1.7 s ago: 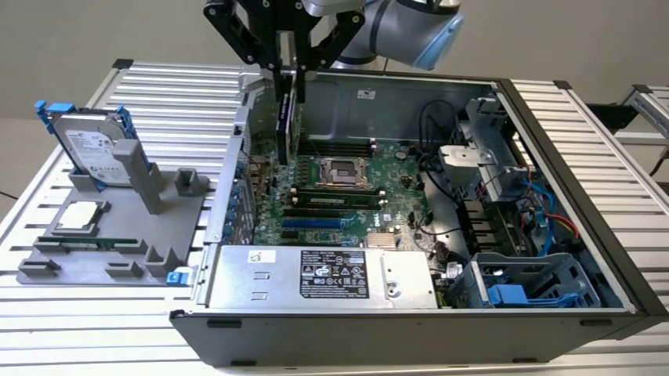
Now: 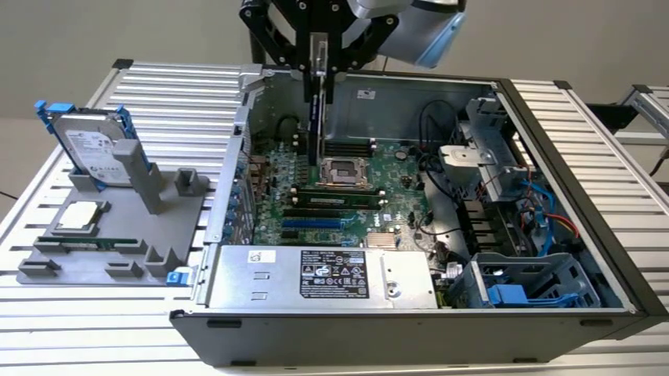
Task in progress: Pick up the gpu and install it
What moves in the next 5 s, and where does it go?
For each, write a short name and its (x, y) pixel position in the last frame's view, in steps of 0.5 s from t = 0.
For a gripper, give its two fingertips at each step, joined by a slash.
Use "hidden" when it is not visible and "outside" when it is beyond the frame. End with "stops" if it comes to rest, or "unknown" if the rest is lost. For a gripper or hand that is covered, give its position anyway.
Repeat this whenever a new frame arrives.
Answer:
graphics card with black cooler: (317, 111) (325, 111) (332, 111) (339, 111) stops
gripper: (309, 101)/(328, 102) (317, 102)/(336, 103) (324, 102)/(343, 103) (331, 102)/(350, 103) (333, 103)/(353, 103) stops

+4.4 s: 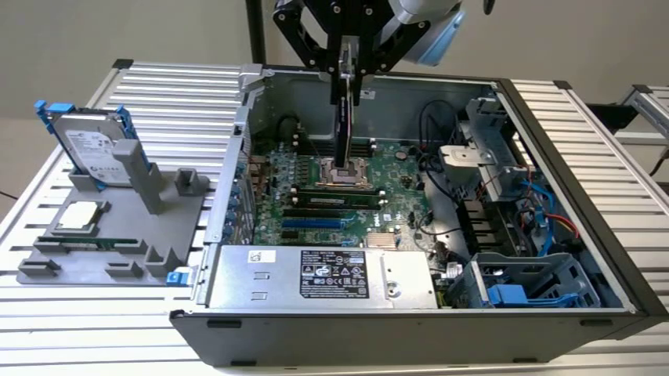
graphics card with black cooler: (344, 112) (344, 112) (345, 112) (351, 112) (356, 113) stops
gripper: (336, 103)/(355, 103) (336, 103)/(355, 103) (337, 104)/(357, 104) (343, 104)/(363, 105) (348, 104)/(368, 106) stops

